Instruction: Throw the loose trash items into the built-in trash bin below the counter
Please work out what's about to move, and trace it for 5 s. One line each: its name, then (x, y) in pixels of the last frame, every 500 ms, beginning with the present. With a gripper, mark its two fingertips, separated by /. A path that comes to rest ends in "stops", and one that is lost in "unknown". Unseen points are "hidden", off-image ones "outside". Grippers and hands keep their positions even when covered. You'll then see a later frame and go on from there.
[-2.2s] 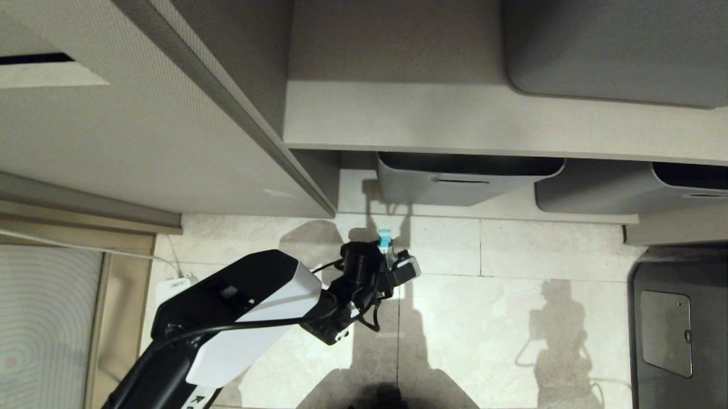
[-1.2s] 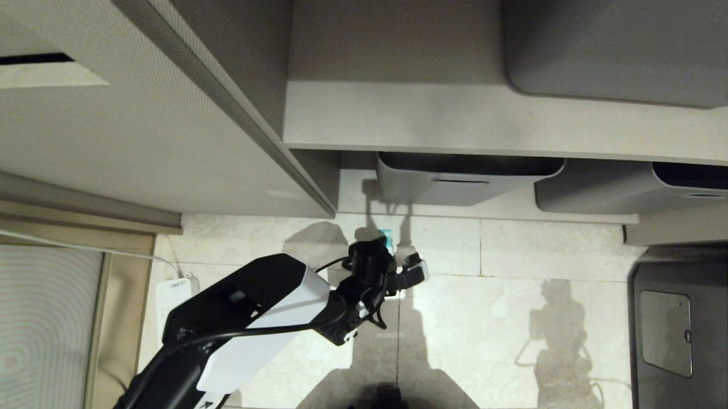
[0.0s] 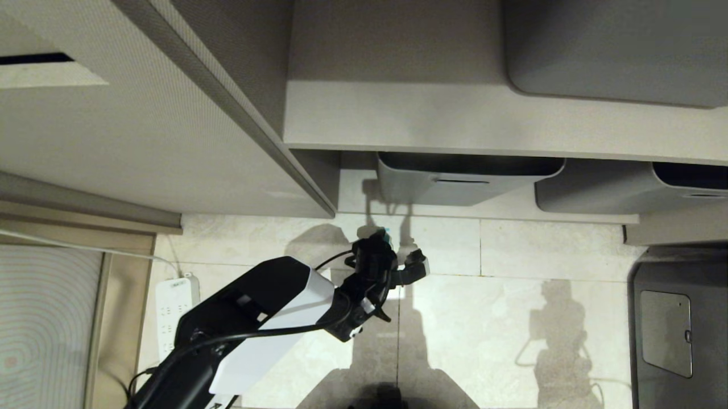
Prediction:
teal and brown cardboard scrap: (386, 241) (385, 240) (382, 234) (382, 235) (372, 246) (345, 264) hidden hidden hidden hidden hidden
robot's left gripper: (391, 232)/(400, 270) (391, 233)/(399, 271) (394, 246)/(397, 256) (395, 253)/(395, 254) (392, 263)/(392, 264) (357, 285)/(357, 286) (307, 296)/(308, 297) (189, 309)/(190, 310) (54, 374)/(57, 374) outside outside

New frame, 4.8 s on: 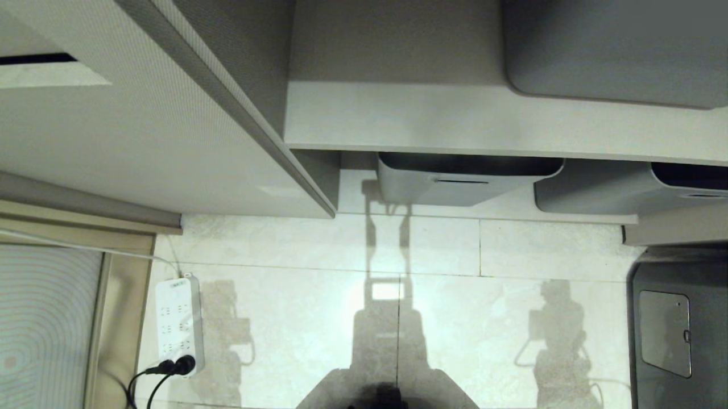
trash bin flap with blue label: (20, 36) (22, 37) (43, 41) (71, 53) (91, 64) (122, 84) (157, 115) (187, 139) (212, 161) (225, 174) (225, 179)

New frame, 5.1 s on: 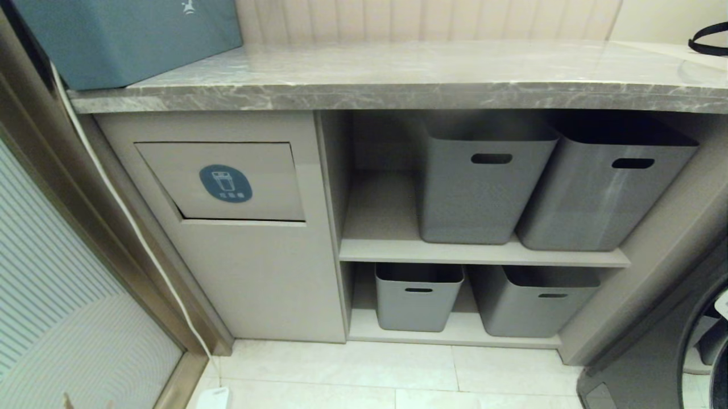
teal and brown cardboard scrap: (67, 402) (68, 402) (48, 397) (26, 391) (50, 352) (115, 284) (155, 255) (183, 246) (200, 233) hidden hidden
trash bin flap with blue label: (224, 181) (197, 209) (189, 219) (181, 228) (177, 232) (177, 232) (176, 228) (175, 222) (174, 209) (174, 214) (175, 227)
robot's left gripper: outside outside outside outside (11, 349)/(13, 348) (119, 276)/(121, 276) (159, 251)/(161, 250) (183, 246)/(184, 245) (203, 232)/(204, 231) (205, 234)/(224, 230) (191, 251)/(227, 243)

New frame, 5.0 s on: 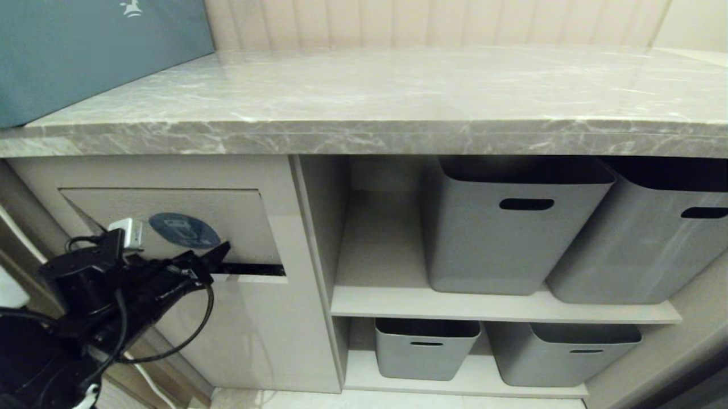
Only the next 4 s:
robot's left gripper: (191, 251)/(227, 243) (159, 254)/(184, 248) (113, 237)/(115, 237) (33, 355)/(35, 355) outside stops

